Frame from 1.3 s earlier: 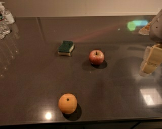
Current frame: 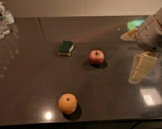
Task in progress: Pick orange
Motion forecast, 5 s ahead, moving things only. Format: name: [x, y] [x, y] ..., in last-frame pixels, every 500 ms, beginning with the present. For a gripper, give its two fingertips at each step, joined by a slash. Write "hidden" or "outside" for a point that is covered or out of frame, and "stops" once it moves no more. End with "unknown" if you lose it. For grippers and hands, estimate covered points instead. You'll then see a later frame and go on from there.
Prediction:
orange: [68, 104] [68, 104] [68, 104] [68, 104] [68, 104] [68, 104] [67, 103] [67, 102] [68, 95] [70, 82] [75, 65]
robot gripper: [121, 38]/[132, 82] [106, 48]/[119, 96] [94, 57]/[108, 106] [84, 66]/[99, 115] [72, 73]/[86, 122] [66, 76]/[79, 126] [63, 82]/[73, 122] [62, 90]/[68, 115] [63, 86]/[67, 106] [65, 73]/[70, 94] [70, 56]/[75, 76]

